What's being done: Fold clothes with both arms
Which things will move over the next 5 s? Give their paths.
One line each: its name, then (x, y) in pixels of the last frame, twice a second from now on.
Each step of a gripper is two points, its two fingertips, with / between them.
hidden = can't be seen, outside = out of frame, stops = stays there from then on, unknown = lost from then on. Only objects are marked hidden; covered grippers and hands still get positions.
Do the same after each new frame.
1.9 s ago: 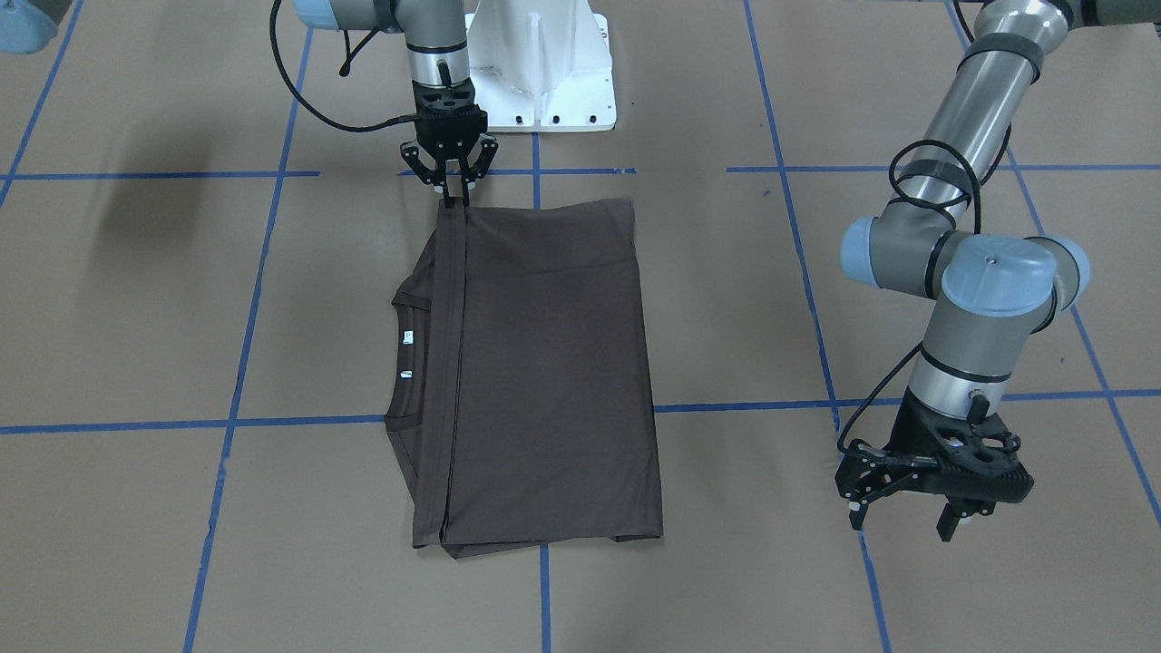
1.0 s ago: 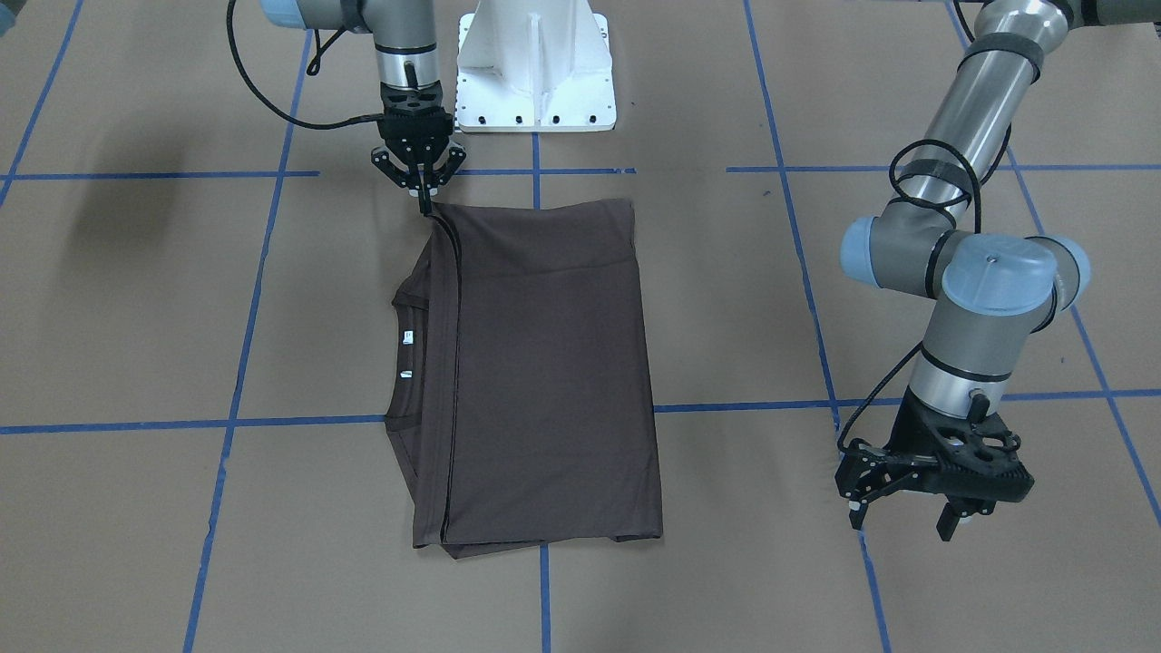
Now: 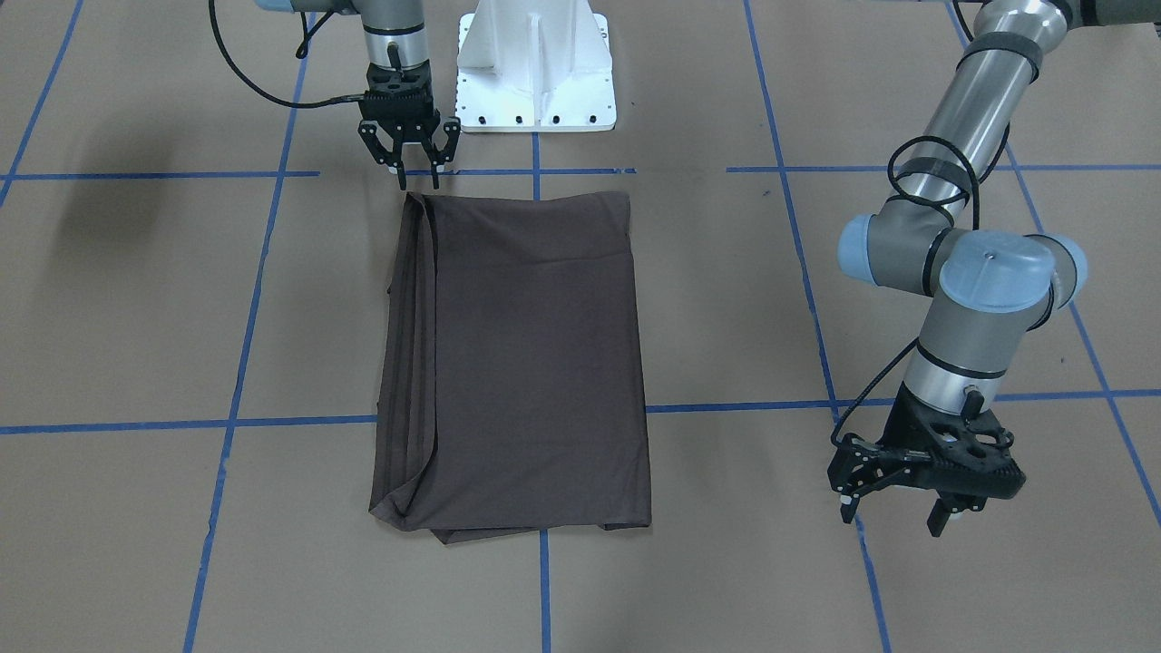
robot's left gripper: (924, 528)/(844, 515) (903, 493)/(827, 477) (890, 485)/(816, 469) (890, 483)/(816, 468) (891, 483)/(818, 467) (891, 483)/(818, 467) (883, 475)/(810, 459) (794, 346)/(732, 326) (693, 224)/(645, 210) (651, 207)/(621, 203) (631, 206)/(603, 204)
robot's right gripper: (438, 187)/(405, 189) (445, 195)/(384, 200) (447, 220)/(386, 222) (437, 222)/(377, 224) (420, 230)/(360, 234) (381, 241)/(319, 243) (354, 257)/(288, 259) (390, 238)/(327, 244) (414, 210)/(360, 213) (424, 197)/(374, 202) (424, 197)/(374, 202)

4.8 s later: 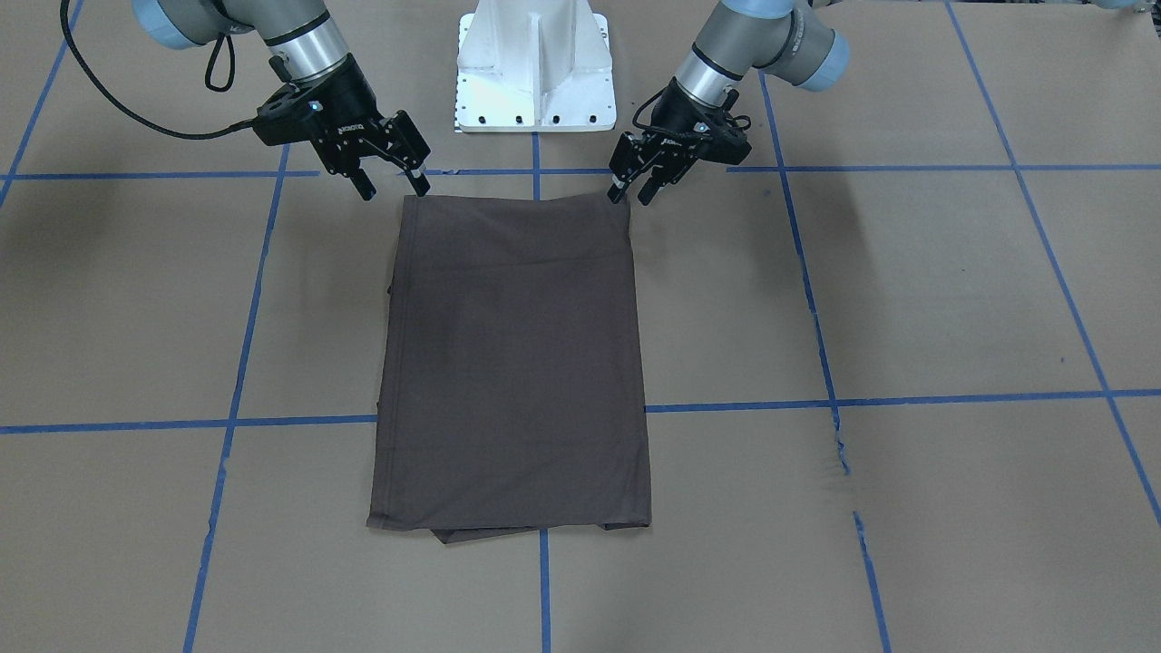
robot's left gripper: (638, 205)/(611, 203) (627, 206)/(598, 204) (628, 207)/(600, 205) (629, 208)/(601, 206) (624, 206)/(596, 204) (608, 211)/(581, 209) (592, 208)/(590, 208) stops
robot's right gripper: (424, 197)/(374, 202) (424, 197)/(374, 202) (423, 198)/(373, 202) (424, 198)/(374, 202) (423, 198)/(373, 202) (423, 198)/(373, 203) (423, 198)/(373, 203) (427, 196)/(379, 201) (452, 192)/(411, 185) (466, 209)/(435, 195) (463, 217)/(431, 202)

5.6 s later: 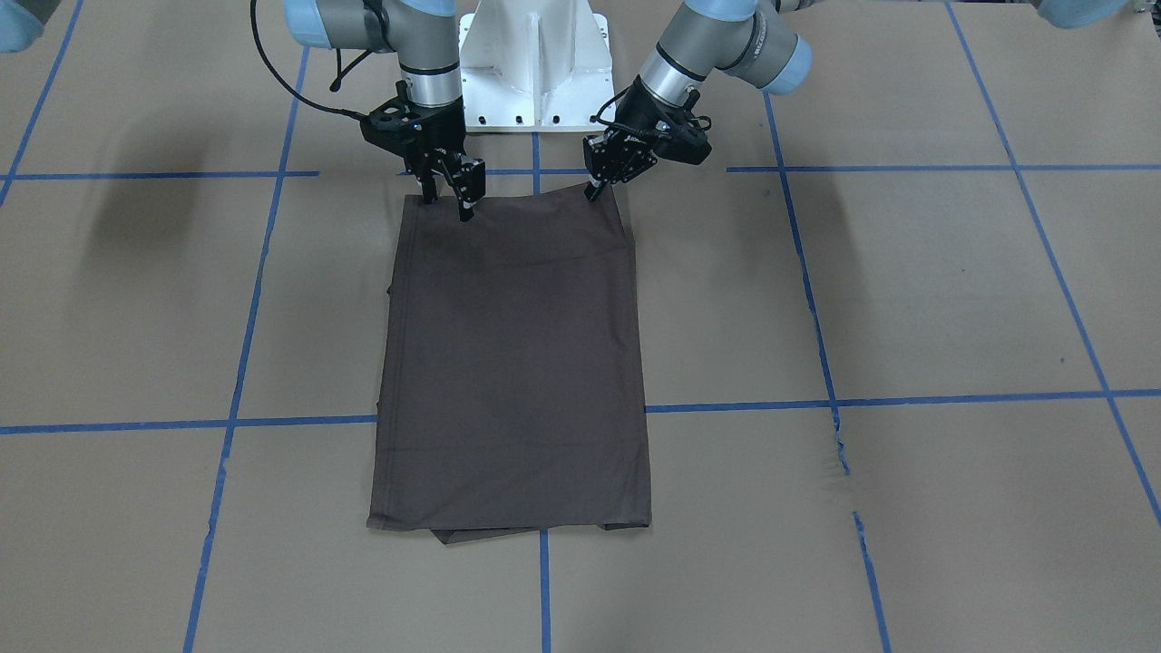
dark brown T-shirt: (515, 365) (515, 364) (516, 360) (525, 320) (534, 289) (538, 307) (541, 324) (542, 332) stops
robot's left gripper: (590, 202)/(588, 201) (589, 202)/(588, 201) (589, 201)/(588, 201) (589, 193)/(587, 193) (604, 104)/(602, 104) (606, 127)/(604, 126) (626, 235)/(624, 235) (642, 323)/(639, 323) (653, 363)/(651, 363) (667, 365)/(646, 366) (728, 359)/(662, 351)
robot's right gripper: (465, 223)/(433, 207) (469, 227)/(437, 212) (464, 227)/(456, 223) (465, 220)/(463, 219) (454, 140)/(452, 139) (461, 152)/(458, 151) (480, 237)/(478, 235) (489, 320)/(486, 319) (490, 340)/(488, 338) (497, 347)/(482, 340) (543, 326)/(487, 311)

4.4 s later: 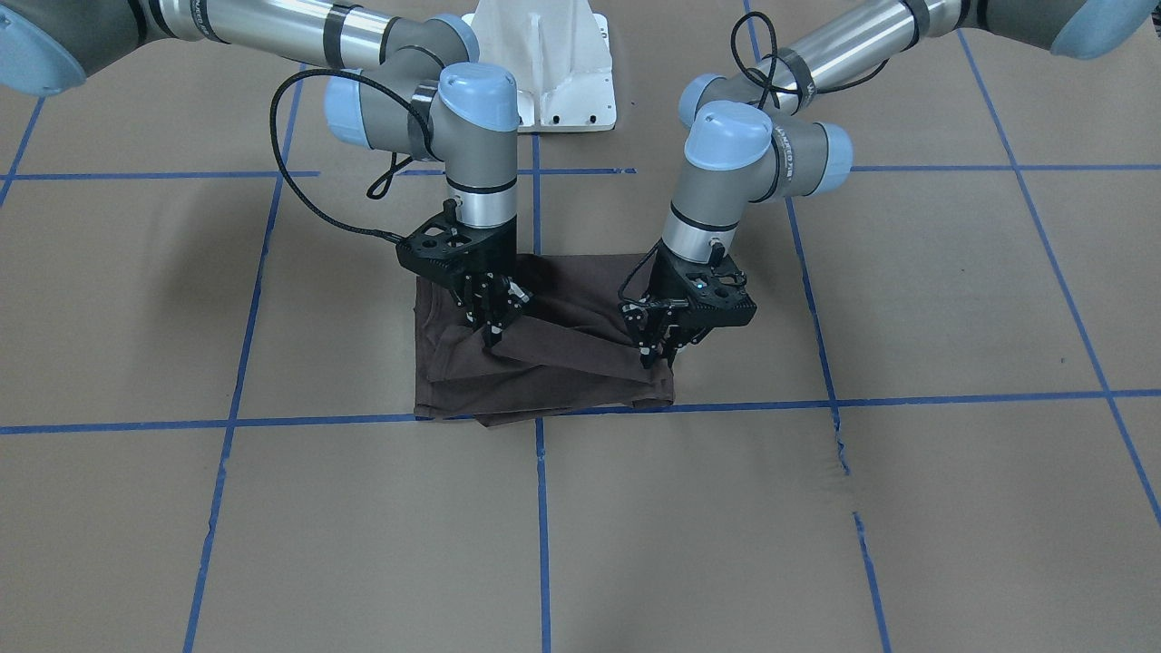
robot's left gripper: (662, 366)/(648, 367) (722, 359)/(658, 352) (731, 359)/(665, 350) (731, 358)/(666, 349) (731, 357)/(665, 348) (719, 359)/(654, 353) (690, 367)/(627, 363) (704, 396)/(641, 396) (807, 449)/(739, 449) (852, 466)/(777, 459) (925, 377)/(846, 361)
robot's right gripper: (491, 345)/(484, 342) (533, 335)/(485, 320) (549, 316)/(488, 307) (532, 359)/(468, 352) (463, 456)/(394, 443) (413, 496)/(335, 487) (412, 471)/(334, 467) (413, 469)/(334, 464) (410, 468)/(332, 463) (404, 447)/(326, 444) (216, 359)/(127, 364)

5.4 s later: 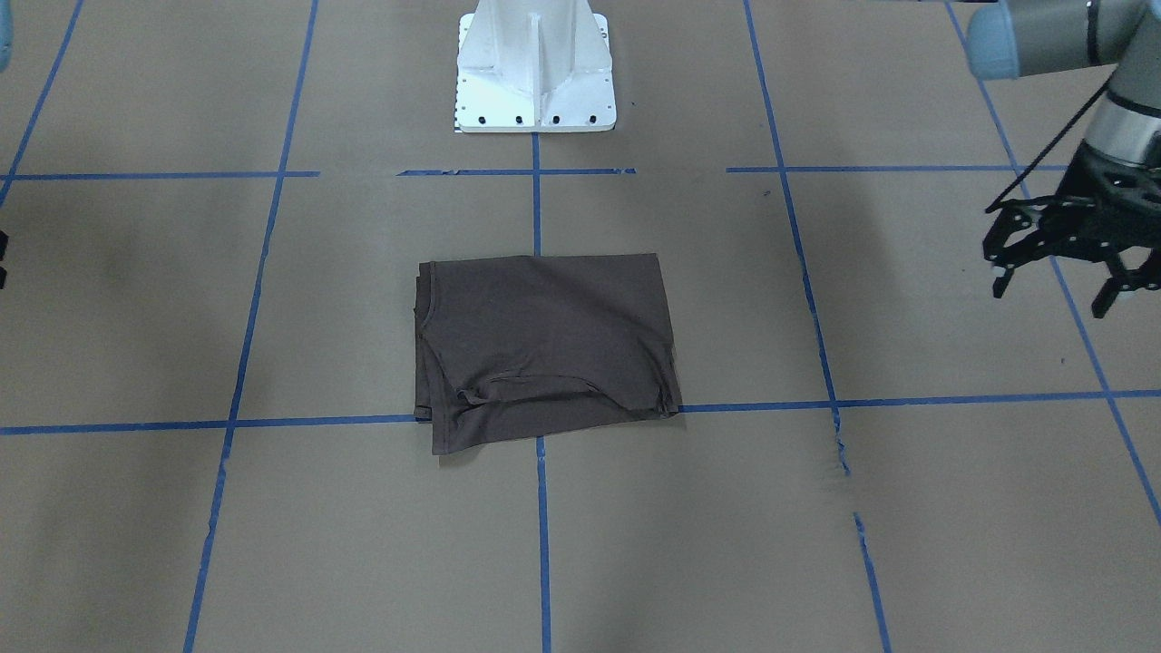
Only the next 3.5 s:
robot's left gripper: (1084, 315)/(993, 297) outside outside outside outside stops
robot's right gripper: (7, 286)/outside outside outside outside stops

